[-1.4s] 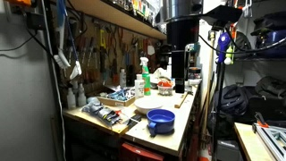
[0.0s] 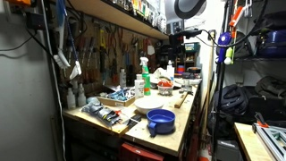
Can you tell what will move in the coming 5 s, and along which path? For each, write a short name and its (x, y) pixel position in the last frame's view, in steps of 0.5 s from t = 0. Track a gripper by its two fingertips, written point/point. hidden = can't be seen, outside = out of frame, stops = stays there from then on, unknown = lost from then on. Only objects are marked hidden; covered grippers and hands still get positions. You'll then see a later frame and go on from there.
gripper: (182, 63)/(175, 67) (179, 64)/(174, 68) (180, 66)/(178, 67) (177, 70)/(176, 69) (173, 74)/(172, 72) (171, 74)/(171, 72) (170, 73)/(169, 72) (172, 74)/(171, 75) (169, 76)/(168, 77) (167, 78)/(164, 80) (167, 80)/(164, 83)

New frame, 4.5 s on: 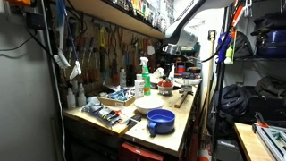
red tape dispenser: (165, 84) (165, 84) (165, 84) (169, 77) (172, 70) (174, 68) (172, 70) (159, 77) (157, 84) (154, 91) (153, 96)
gripper: (167, 78)/(164, 80) (167, 80)/(164, 83) (165, 84)/(163, 87) (165, 80)/(163, 82) (171, 73)/(172, 72) (173, 72)/(175, 70) (171, 75)/(177, 70) (154, 81)/(161, 83) (153, 89)/(159, 96) (151, 94)/(157, 101) (148, 94)/(153, 101)

